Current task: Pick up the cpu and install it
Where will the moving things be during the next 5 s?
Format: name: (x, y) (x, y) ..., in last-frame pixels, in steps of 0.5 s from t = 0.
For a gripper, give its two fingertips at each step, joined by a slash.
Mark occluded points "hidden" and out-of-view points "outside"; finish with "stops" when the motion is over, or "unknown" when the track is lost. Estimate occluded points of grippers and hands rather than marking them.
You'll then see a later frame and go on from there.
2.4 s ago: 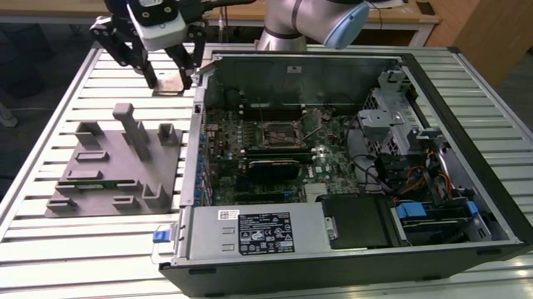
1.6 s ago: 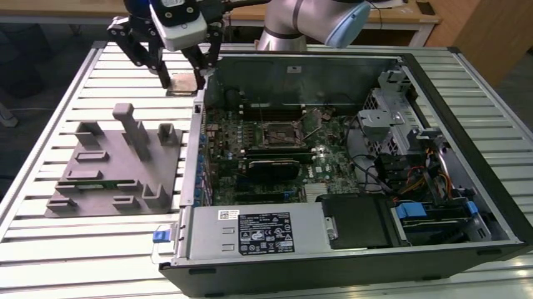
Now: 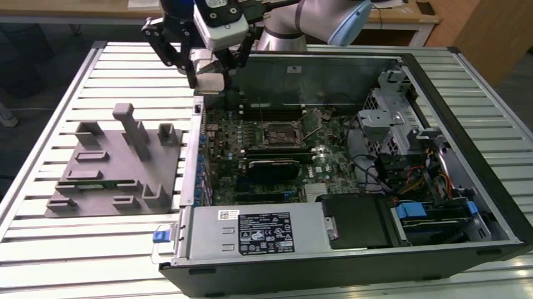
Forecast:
square silver CPU: (209, 83) (217, 83) (225, 84) (233, 87) (242, 90) (249, 92) (256, 94) (263, 96) (269, 98) (272, 101) (274, 104)
gripper: (226, 86)/(196, 85) (233, 86)/(204, 85) (240, 86)/(211, 86) (248, 89)/(219, 88) (256, 92)/(228, 91) (264, 94)/(236, 93) (270, 96)/(243, 95) (277, 98)/(249, 97) (283, 100)/(256, 100) (285, 103)/(259, 102) (287, 105)/(261, 104)

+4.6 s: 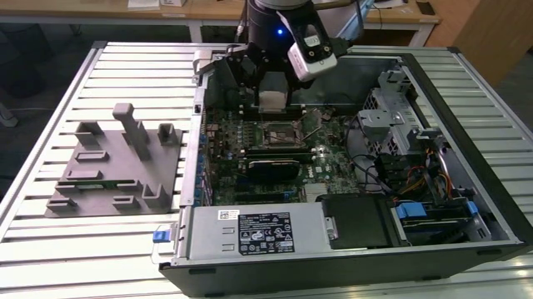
square silver CPU: (272, 101) (275, 104) (277, 107) (280, 109) (281, 110) (281, 111) (281, 112) stops
gripper: (286, 103)/(259, 102) (288, 106)/(262, 105) (291, 109)/(265, 108) (293, 111)/(268, 110) (294, 111)/(269, 110) (293, 112)/(269, 111) (292, 113)/(268, 113) (292, 115)/(268, 115) stops

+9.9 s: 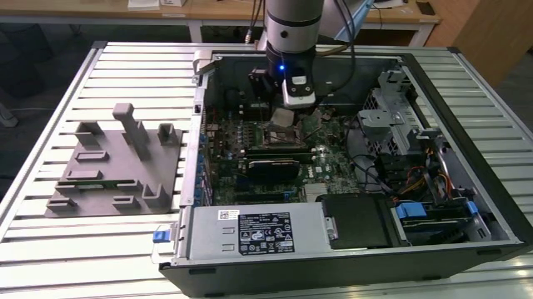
gripper: (294, 122)/(274, 116) (294, 123)/(274, 115) (294, 124)/(275, 115) (294, 125)/(276, 115) (294, 126)/(277, 115) (294, 127)/(278, 115) (293, 128)/(279, 115) (293, 129)/(280, 115) (292, 130)/(281, 115) stops

